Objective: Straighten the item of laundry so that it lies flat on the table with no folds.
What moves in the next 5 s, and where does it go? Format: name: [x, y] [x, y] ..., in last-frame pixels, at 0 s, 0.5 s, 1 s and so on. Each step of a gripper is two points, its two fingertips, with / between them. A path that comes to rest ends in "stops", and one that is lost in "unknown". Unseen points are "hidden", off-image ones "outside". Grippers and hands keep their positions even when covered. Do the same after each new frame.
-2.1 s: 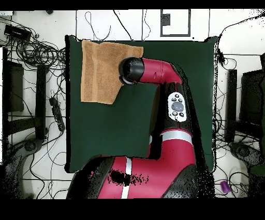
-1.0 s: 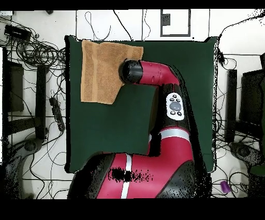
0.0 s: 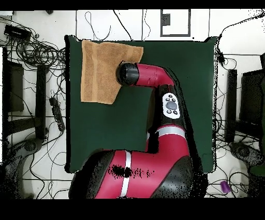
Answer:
orange towel: [107, 70] [106, 70] [105, 70] [105, 70] [105, 70] [106, 70] [106, 70] [109, 70] [114, 72] [118, 73] [121, 75]
gripper: [127, 66]/[134, 70] [127, 66]/[129, 68] [125, 66]/[127, 67] [122, 65]/[129, 69] [125, 65]/[132, 68] [129, 66]/[129, 66] [130, 66]/[130, 66] [137, 69]/[137, 69] [143, 74]/[143, 74] [147, 77]/[147, 77] [149, 78]/[149, 78]

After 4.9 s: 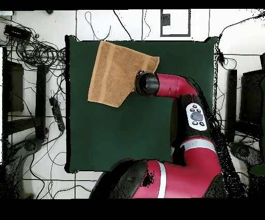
orange towel: [120, 74] [127, 76] [139, 78] [143, 79] [142, 80] [142, 80] [142, 81] [142, 81] stops
gripper: [149, 78]/[149, 78] [158, 79]/[158, 79] [169, 81]/[169, 81] [170, 84]/[170, 84] [170, 85]/[170, 85] [169, 86]/[169, 86] [169, 88]/[169, 88] [169, 88]/[169, 88] [170, 88]/[170, 88] [169, 89]/[169, 89] [170, 90]/[170, 90]

